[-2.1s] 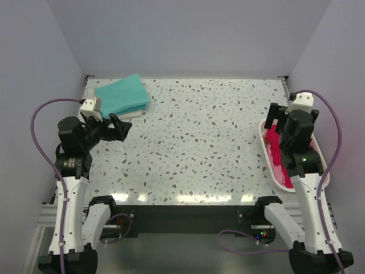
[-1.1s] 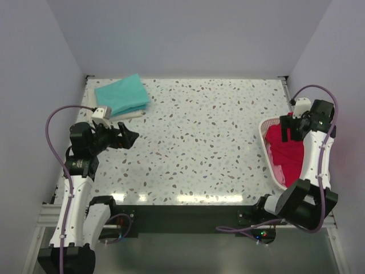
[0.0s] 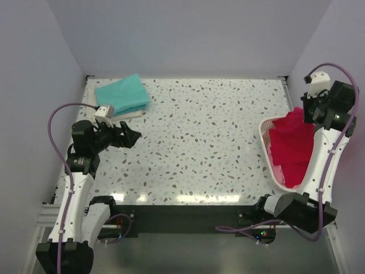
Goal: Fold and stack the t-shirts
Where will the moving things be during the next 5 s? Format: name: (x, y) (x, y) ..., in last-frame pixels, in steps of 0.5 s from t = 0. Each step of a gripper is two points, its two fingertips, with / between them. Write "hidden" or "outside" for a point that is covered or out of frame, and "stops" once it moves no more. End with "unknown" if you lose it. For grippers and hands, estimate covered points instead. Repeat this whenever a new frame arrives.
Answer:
red t-shirt: (293, 146) (266, 124) (208, 129) (205, 137) (206, 142) (206, 145) (206, 145) (209, 139) (228, 114) (229, 102) (193, 112)
robot's left gripper: (124, 129)/(140, 133) (123, 127)/(140, 131) (123, 124)/(139, 128) (139, 134)/(153, 139) (176, 166)/(186, 174) (188, 170)/(199, 179) (191, 172)/(195, 174) (189, 159)/(189, 159) (215, 94)/(215, 94) (182, 76)/(183, 77) (118, 76)/(119, 77)
robot's right gripper: (306, 112)/(306, 112) (280, 60)/(280, 60) (224, 75)/(224, 75) (220, 107)/(231, 101) (218, 168)/(223, 156) (218, 171)/(225, 159) (221, 168)/(223, 165) (228, 139)/(228, 139) (267, 62)/(267, 62) (303, 14)/(303, 14) (284, 36)/(284, 36)

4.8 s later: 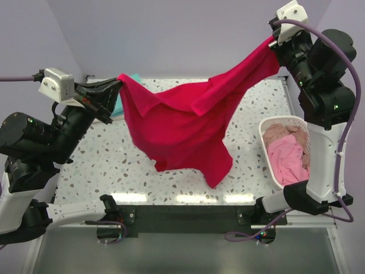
red t-shirt: (189, 116) (200, 103) (191, 164) (191, 173) (191, 175) (191, 175) (191, 175) (192, 170) stops
robot's left gripper: (123, 78)/(124, 78) (81, 77)/(81, 78) (83, 72)/(84, 73) (134, 116)/(147, 116) (142, 119)/(156, 121) (162, 157)/(173, 159) (161, 165)/(172, 166) (157, 161)/(169, 162) (163, 159)/(174, 161) (157, 153)/(170, 157) (155, 110)/(168, 114)
robot's right gripper: (280, 33)/(280, 33) (308, 63)/(308, 63) (283, 81)/(283, 81) (234, 129)/(246, 122) (228, 143)/(233, 131) (230, 172)/(233, 163) (232, 157)/(232, 157) (220, 108)/(232, 96) (226, 138)/(226, 138) (231, 155)/(231, 155) (237, 165)/(239, 159)

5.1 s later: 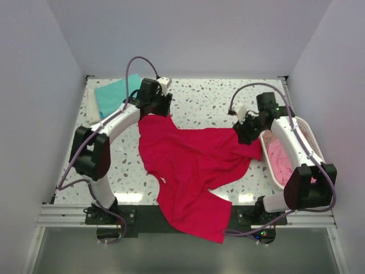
red t-shirt: (193, 170) (193, 170) (193, 170) (193, 170) (193, 171) (190, 172) (189, 172) (189, 172) (187, 170) (181, 137) (180, 87)
robot's left gripper: (159, 108)/(169, 111) (130, 124)/(138, 123) (136, 122)/(142, 121) (139, 119)/(141, 118) (135, 126)/(135, 126) (114, 136)/(114, 136) (114, 135)/(114, 135) (115, 134)/(115, 134) (116, 131)/(116, 131) (104, 89)/(104, 89) (2, 34)/(2, 34)
robot's right gripper: (239, 143)/(243, 137) (240, 135)/(245, 131) (241, 134)/(247, 130) (242, 134)/(248, 130) (245, 135)/(250, 132) (243, 131)/(248, 129) (233, 119)/(240, 116) (234, 122)/(240, 120) (232, 121)/(232, 121) (245, 85)/(245, 85) (311, 32)/(311, 32)

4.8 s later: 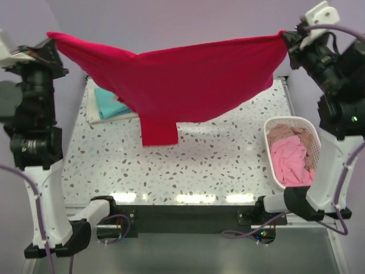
red t-shirt: (174, 80) (191, 103) (174, 164) (182, 177) (181, 164) (179, 159) (170, 131) (168, 103) (177, 124) (184, 153) (181, 153)
robot's left gripper: (50, 38)/(50, 38) outside (71, 70)/(71, 70) (123, 111)/(123, 111) (121, 97)/(121, 97) (113, 92)/(113, 92) (102, 75)/(102, 75) (20, 58)/(20, 58) (19, 66)/(19, 66) (103, 93)/(103, 93) (113, 97)/(113, 97)
robot's right gripper: (285, 32)/(285, 32) (361, 31)/(361, 31) (266, 71)/(266, 71) (233, 110)/(233, 110) (237, 98)/(237, 98) (237, 97)/(237, 97) (243, 83)/(243, 83) (307, 37)/(307, 37) (308, 39)/(308, 39) (248, 89)/(248, 89) (228, 92)/(228, 92)

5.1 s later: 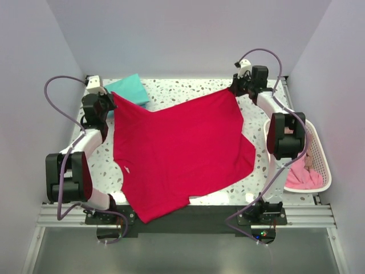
red t-shirt: (179, 151) (172, 116) (156, 98) (181, 141) (183, 155) (183, 150) (184, 153) (187, 159) stops
robot's left gripper: (111, 94)/(111, 94) (85, 67)/(85, 67) outside (63, 67)/(63, 67) (113, 107)/(113, 107) (110, 92)/(110, 92) (109, 106)/(109, 106) (116, 123)/(116, 123) (120, 132)/(120, 132) (125, 147)/(133, 144) (123, 138)/(133, 134)
robot's right gripper: (230, 89)/(230, 89) (255, 59)/(255, 59) (327, 42)/(327, 42) (268, 65)/(268, 65) (235, 104)/(235, 104) (238, 90)/(238, 90) (241, 102)/(241, 102) (245, 106)/(245, 106) (247, 107)/(247, 107) (246, 120)/(253, 116) (243, 111)/(247, 109)

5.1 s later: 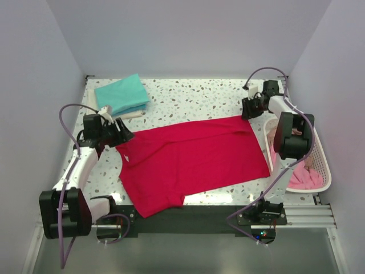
red t-shirt: (189, 162) (189, 162) (189, 158) (190, 154) (190, 154) (190, 154) (190, 154) (190, 154) (190, 154) (189, 146) (188, 139)
robot's left gripper: (124, 139)/(134, 135) (126, 137)/(134, 133) (127, 139)/(133, 136) (127, 138)/(133, 135) (126, 117)/(138, 116) (140, 139)/(151, 140) (150, 142)/(150, 142) (161, 157)/(169, 159) (140, 136)/(146, 135) (139, 136)/(144, 135) (139, 123)/(147, 122)
robot's right gripper: (242, 118)/(246, 116) (243, 120)/(246, 119) (245, 112)/(245, 112) (243, 105)/(248, 103) (231, 109)/(239, 103) (221, 126)/(227, 120) (223, 127)/(227, 120) (223, 128)/(228, 121) (228, 125)/(230, 123) (225, 117)/(226, 116) (220, 105)/(226, 101)

